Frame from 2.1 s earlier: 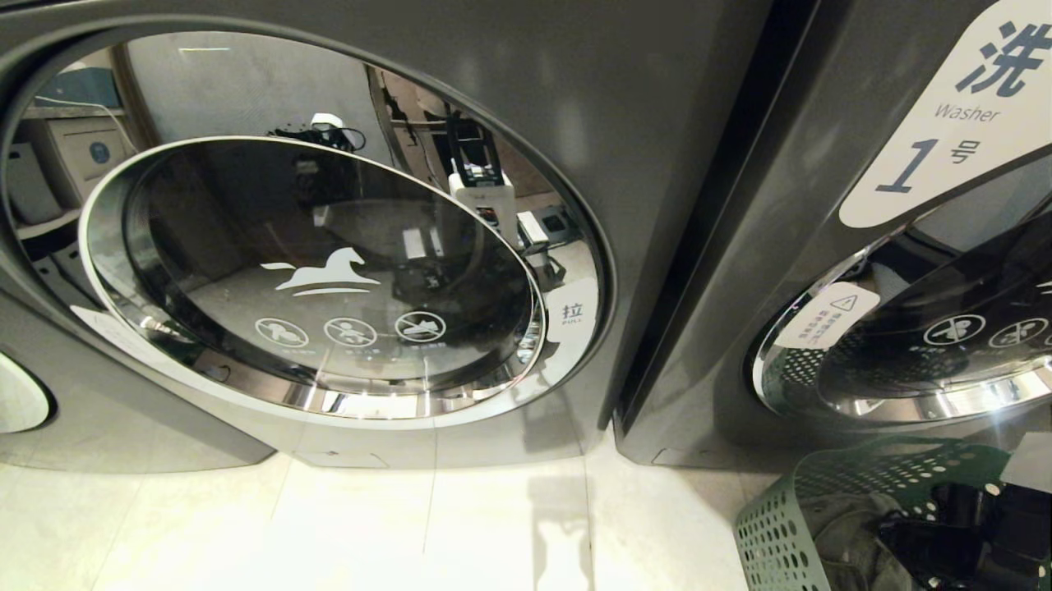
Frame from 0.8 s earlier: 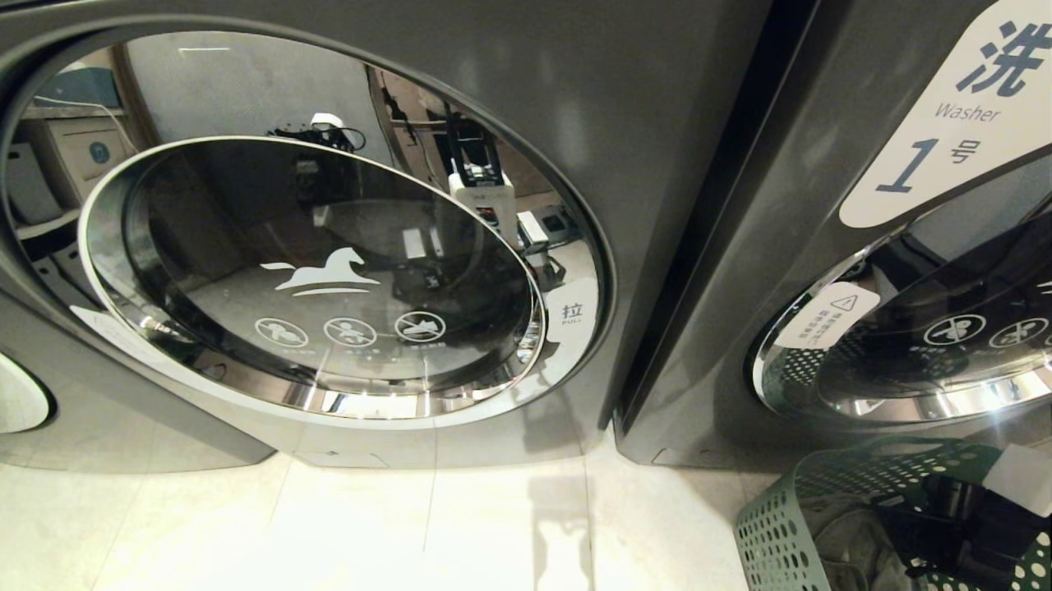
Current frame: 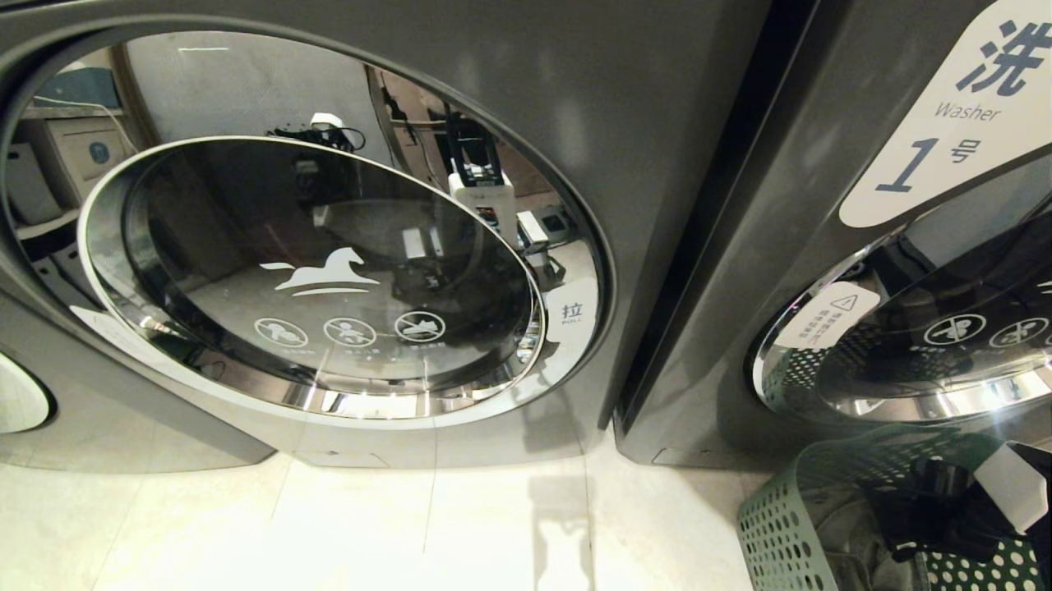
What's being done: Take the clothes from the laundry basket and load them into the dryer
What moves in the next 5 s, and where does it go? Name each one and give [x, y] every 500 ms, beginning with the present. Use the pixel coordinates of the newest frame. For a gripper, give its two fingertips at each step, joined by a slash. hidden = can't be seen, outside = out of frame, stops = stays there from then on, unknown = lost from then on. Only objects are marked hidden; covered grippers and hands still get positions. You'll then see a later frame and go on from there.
faded grey denim garment: [879, 547] [879, 547] [879, 547] [883, 550] [898, 556] [921, 551] [939, 548] [936, 546] [896, 566] stops
right gripper: [879, 535]/[876, 502] [876, 529]/[870, 503] [878, 535]/[871, 511] [882, 540]/[877, 515] [914, 552]/[911, 530] [983, 545]/[978, 528] outside outside outside outside outside

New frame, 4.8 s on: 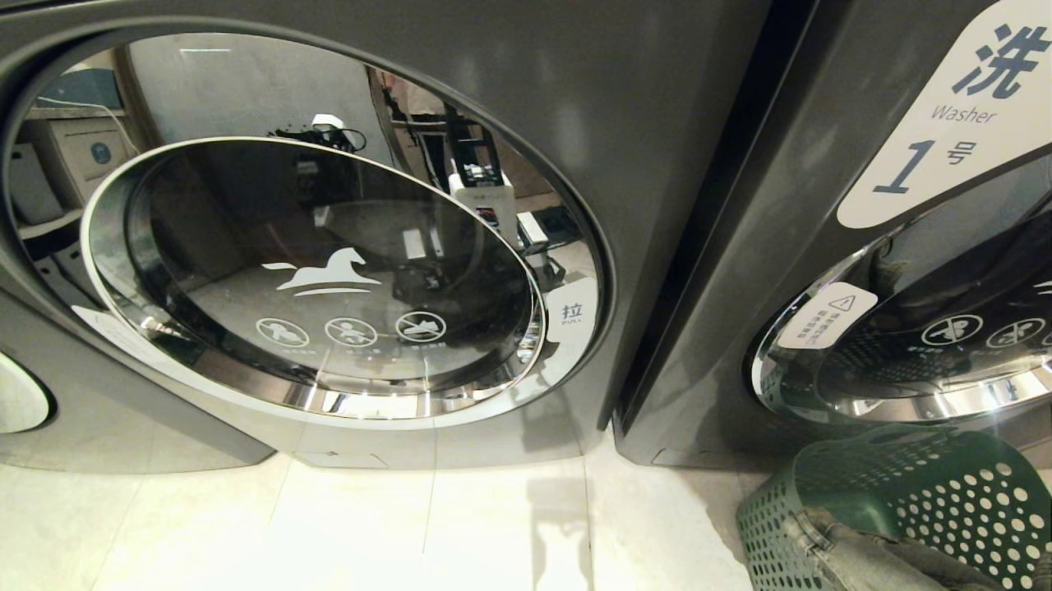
faded grey denim garment: [891, 568] [891, 568] [865, 570] [838, 571] hidden hidden hidden hidden hidden hidden hidden

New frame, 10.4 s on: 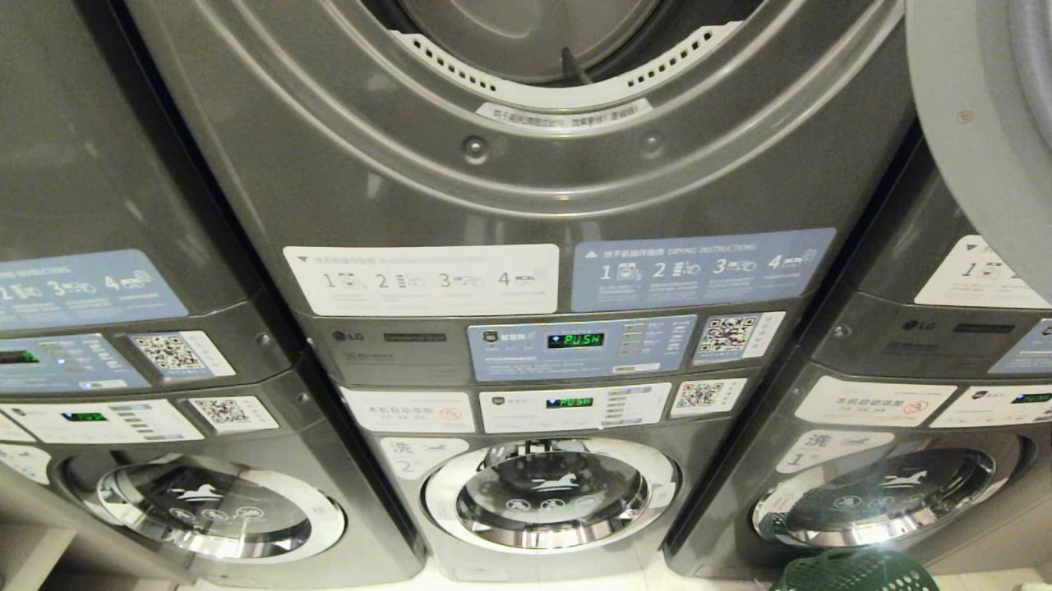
faded grey denim garment: hidden hidden hidden hidden hidden hidden hidden [1012, 512] [1010, 334] [1008, 157] [1006, 134]

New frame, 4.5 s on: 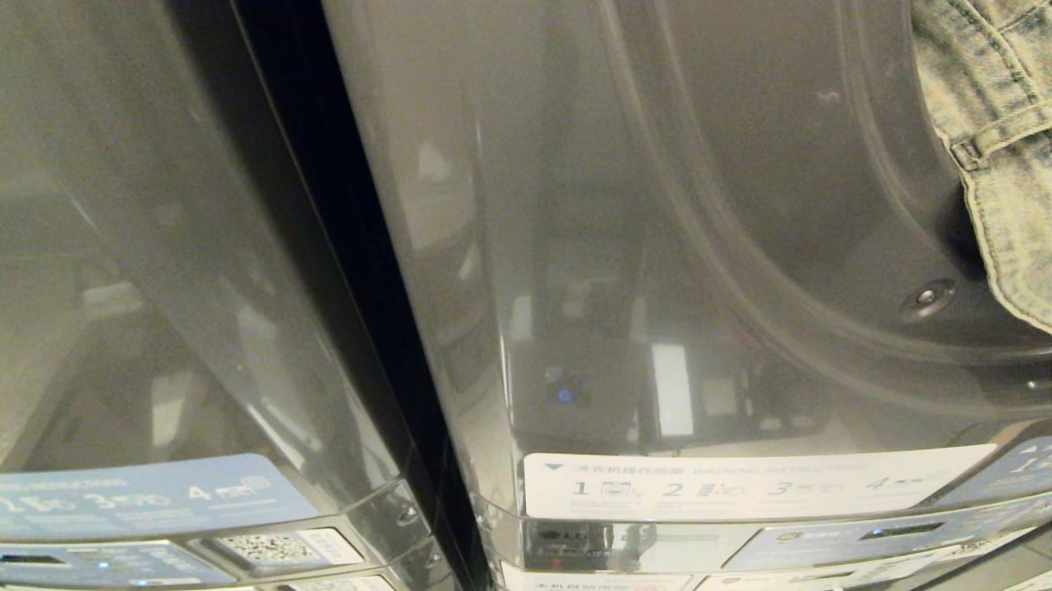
faded grey denim garment: [1008, 144] [1006, 134] [1006, 130] [1005, 130] [1002, 126] [998, 125] [998, 125] [996, 127] [995, 128] [993, 119] [989, 115]

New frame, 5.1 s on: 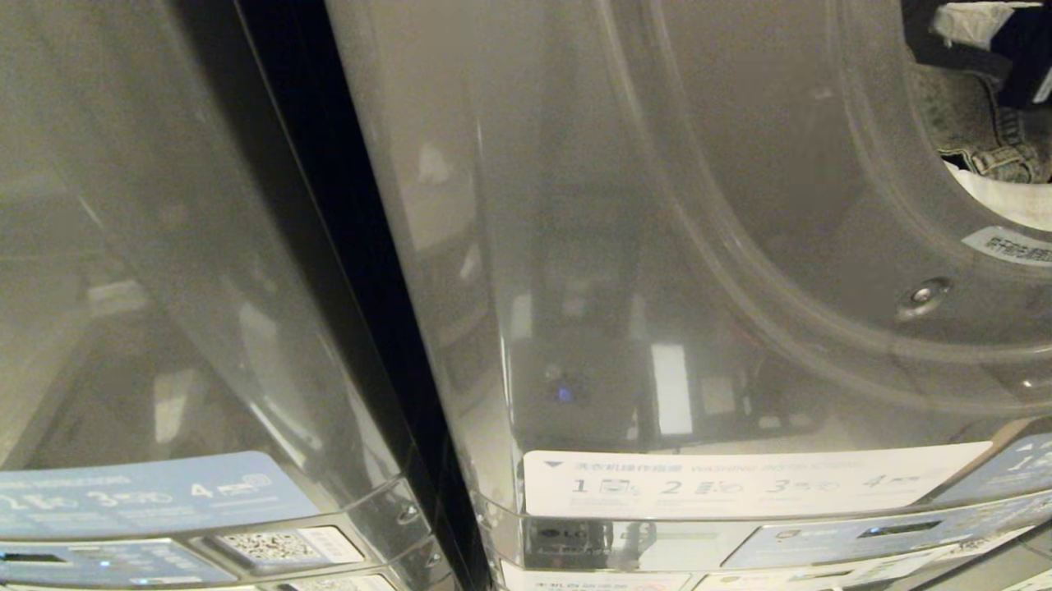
faded grey denim garment: [988, 126] [988, 126] [988, 126] [985, 126] [983, 126] [982, 126] [981, 126] [981, 126] [981, 126] [952, 107] [879, 82]
right gripper: [932, 28]/[940, 11] outside [1014, 23]/[1022, 5] outside outside outside outside outside outside outside outside

